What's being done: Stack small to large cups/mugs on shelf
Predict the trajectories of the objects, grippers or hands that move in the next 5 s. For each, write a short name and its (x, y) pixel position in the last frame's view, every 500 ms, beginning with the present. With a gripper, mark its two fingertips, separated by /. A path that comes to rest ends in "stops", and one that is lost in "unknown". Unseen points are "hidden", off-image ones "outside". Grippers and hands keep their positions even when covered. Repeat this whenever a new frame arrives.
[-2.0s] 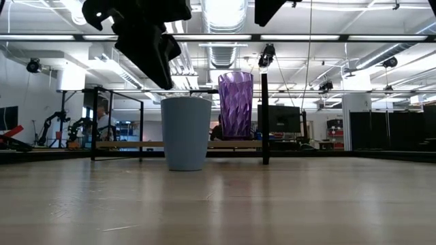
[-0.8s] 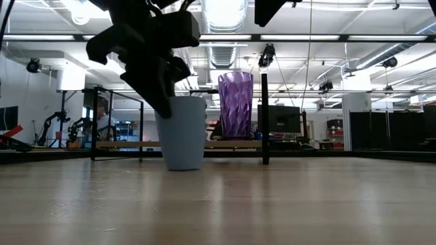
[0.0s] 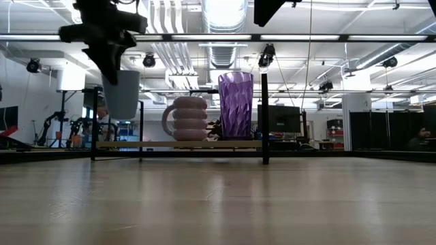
light blue plastic cup: (122, 95) (134, 114) (139, 120) stops
robot's left gripper: (118, 83)/(118, 83) (136, 102)/(136, 102) (142, 112)/(142, 112) (147, 107)/(147, 107) (146, 107)/(146, 107) (146, 107)/(146, 107) (146, 108)/(147, 108) (145, 101)/(146, 101) (138, 25)/(138, 21) outside outside
robot's right gripper: (258, 25)/(261, 27) (258, 26)/(261, 28) (258, 27)/(261, 29) (258, 28)/(261, 29) (259, 30)/(262, 31) (260, 31)/(262, 32) (260, 31)/(262, 32) (260, 30)/(263, 31) outside outside outside

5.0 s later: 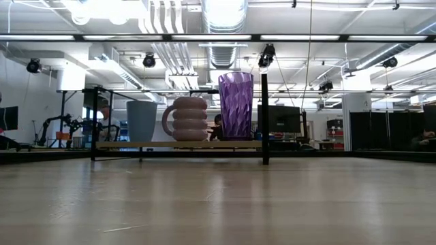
robot's left gripper: outside (150, 1)/outside (136, 16)/(137, 13) (120, 47)/(119, 43) (118, 75)/(118, 71) (117, 87)/(117, 84) stops
robot's right gripper: outside outside (287, 19)/(287, 23) (302, 51)/(301, 55) (321, 70)/(321, 74) (327, 65)/(326, 70) (331, 58)/(330, 63) (345, 46)/(342, 52) (358, 36)/(355, 41) (353, 40)/(350, 45) (355, 48)/(351, 53)

